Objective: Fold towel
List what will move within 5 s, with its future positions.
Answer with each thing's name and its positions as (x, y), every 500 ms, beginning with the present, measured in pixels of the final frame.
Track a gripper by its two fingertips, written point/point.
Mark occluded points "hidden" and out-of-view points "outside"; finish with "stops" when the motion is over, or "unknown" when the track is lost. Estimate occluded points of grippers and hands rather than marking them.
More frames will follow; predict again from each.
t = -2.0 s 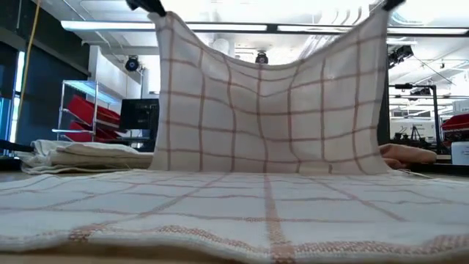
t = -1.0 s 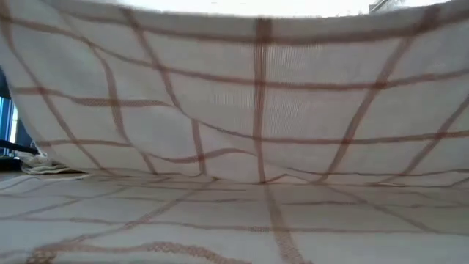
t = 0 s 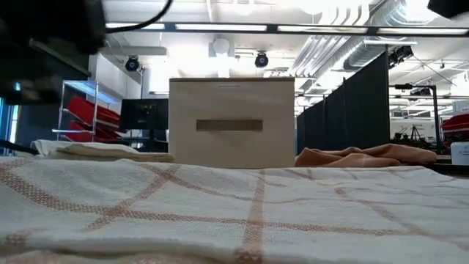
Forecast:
white checkered towel: (231, 211) (232, 213) (234, 215) (234, 215) (234, 215) (234, 215) (234, 215) (234, 215) (242, 191) (249, 159) (234, 168)
left gripper: outside (40, 145)/(50, 142) (36, 151)/(45, 148) (54, 127)/(66, 123) (87, 122)/(99, 117) (121, 117)/(131, 112) (116, 140)/(124, 136) (111, 162)/(117, 160) (112, 143)/(117, 142) (101, 102)/(106, 100) (38, 94)/(45, 92)
right gripper: outside outside outside outside outside (396, 169)/(415, 177) (402, 171)/(415, 176) (407, 174)/(414, 176) (405, 130)/(410, 131) (399, 70)/(405, 72) outside

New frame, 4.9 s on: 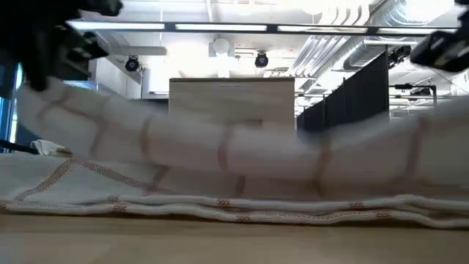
white checkered towel: (234, 165) (234, 178) (234, 190) (227, 191) (216, 185) (213, 184) (223, 181) (242, 178) (254, 156) (227, 149) (191, 147)
left gripper: (37, 91)/(44, 89) (41, 108)/(49, 106) (45, 126)/(54, 123) (67, 128)/(75, 125) (86, 121)/(92, 119) (53, 118)/(60, 116) (50, 129)/(57, 126) (66, 149)/(74, 146) (84, 163)/(92, 160) (69, 162)/(78, 159) (46, 157)/(56, 154)
right gripper: outside outside (431, 111)/(438, 113) (420, 138)/(428, 140) (409, 171)/(420, 173) (433, 155)/(444, 158) (431, 144)/(440, 147) (413, 137)/(418, 139) (333, 78)/(338, 77) (261, 50)/(265, 50) (193, 34)/(198, 36)

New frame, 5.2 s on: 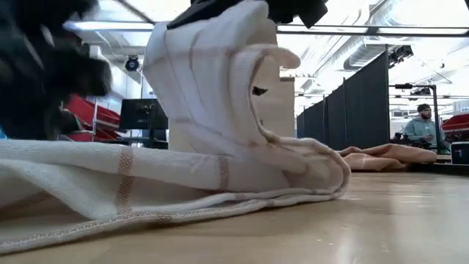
white checkered towel: (176, 147) (167, 152) (160, 153) (147, 157) (134, 175) (128, 183) (128, 183) (117, 184) (115, 186) (114, 184) (117, 178)
left gripper: (37, 155)/(48, 153) (7, 118)/(31, 116) (14, 135)/(23, 131) (19, 133)/(28, 128) outside outside outside outside outside outside outside
right gripper: (166, 27)/(171, 31) (164, 26)/(168, 30) (147, 4)/(152, 8) outside (114, 18)/(122, 21) (164, 37)/(170, 39) (170, 136)/(176, 139) (204, 140)/(210, 142) (208, 173)/(216, 175) (167, 128)/(174, 133) (143, 102)/(149, 107)

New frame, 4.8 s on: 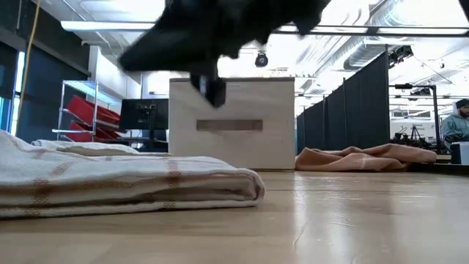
white checkered towel: (114, 182) (121, 172) (183, 164) (202, 164) (213, 164) stops
salmon pink towel: (364, 158) (364, 158) (364, 158) (364, 158) (364, 158) (364, 158) (364, 158) (364, 158) (364, 158) (364, 158) (366, 143)
left gripper: outside outside outside outside outside (88, 70)/(95, 67) (100, 68)/(108, 65) (82, 80)/(88, 77) (74, 86)/(80, 83) (72, 86)/(78, 83) (79, 87)/(85, 84)
right gripper: (118, 61)/(125, 68) (180, 163)/(187, 166) (224, 164)/(233, 166) (262, 113)/(269, 115) (309, 82)/(314, 83) (369, 80)/(374, 81) (358, 92)/(370, 89) (349, 118)/(364, 117) (334, 138)/(348, 138) (330, 149)/(338, 149) (353, 106)/(358, 106)

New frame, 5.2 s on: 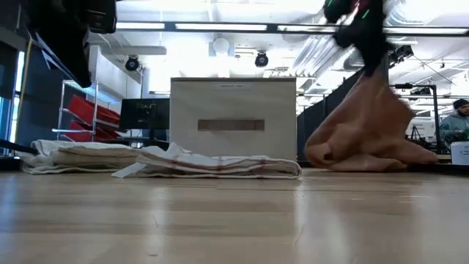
salmon pink towel: (366, 133) (418, 106) (401, 128) (232, 123) (249, 133) (264, 159) (255, 174) (232, 170) (209, 165) (209, 169) (209, 171)
left gripper: (85, 89)/(91, 86) (92, 94)/(99, 91) (54, 79)/(62, 77) (51, 71)/(59, 68) (67, 66)/(91, 62) (104, 47)/(143, 36) (129, 34)/(177, 18) outside outside outside outside
right gripper: (366, 76)/(371, 76) outside outside outside outside outside outside outside (239, 23)/(279, 22) (326, 31)/(361, 20) (345, 71)/(369, 68)

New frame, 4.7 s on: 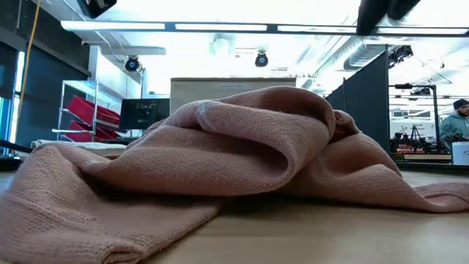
salmon pink towel: (209, 171) (209, 171) (213, 165) (220, 156) (216, 160) (205, 174) (205, 174) (205, 174) (201, 157) (195, 136) (200, 135)
left gripper: outside outside outside outside outside outside (106, 28)/(115, 25) (79, 32)/(88, 29) (75, 40)/(84, 37) (77, 48)/(85, 45) outside
right gripper: (361, 34)/(394, 19) (334, 95)/(352, 101) outside outside outside outside (284, 55)/(317, 51) (270, 110)/(294, 114) outside outside outside

